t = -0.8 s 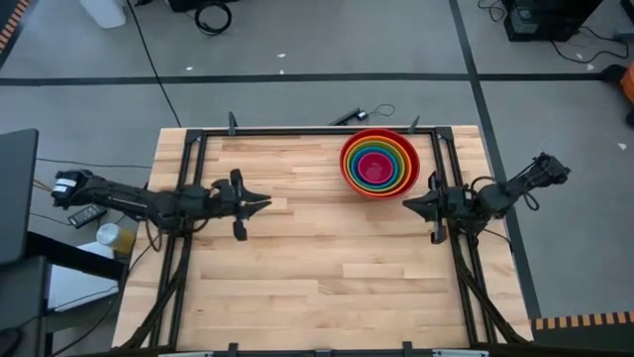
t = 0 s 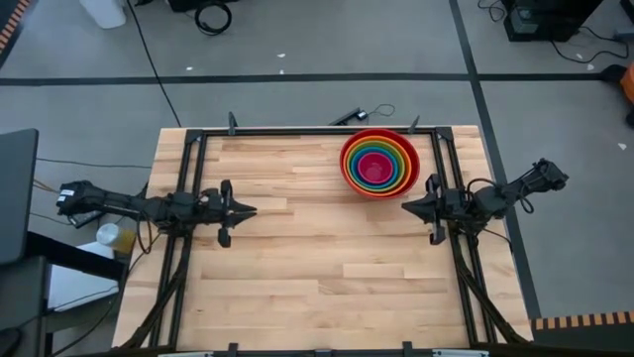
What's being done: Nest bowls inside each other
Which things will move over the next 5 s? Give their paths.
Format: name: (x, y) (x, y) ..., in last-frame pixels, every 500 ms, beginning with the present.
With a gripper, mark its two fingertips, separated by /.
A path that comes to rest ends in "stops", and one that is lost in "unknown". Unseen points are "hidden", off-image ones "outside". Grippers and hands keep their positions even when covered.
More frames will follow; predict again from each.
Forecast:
robot's left gripper: (256, 210)/(256, 213) (256, 202)/(256, 205) (256, 201)/(256, 203) (244, 207)/(244, 210) (244, 203)/(244, 206) (248, 211)/(248, 214) stops
robot's right gripper: (402, 206)/(402, 206) (398, 209)/(398, 209) (391, 201)/(391, 201) stops

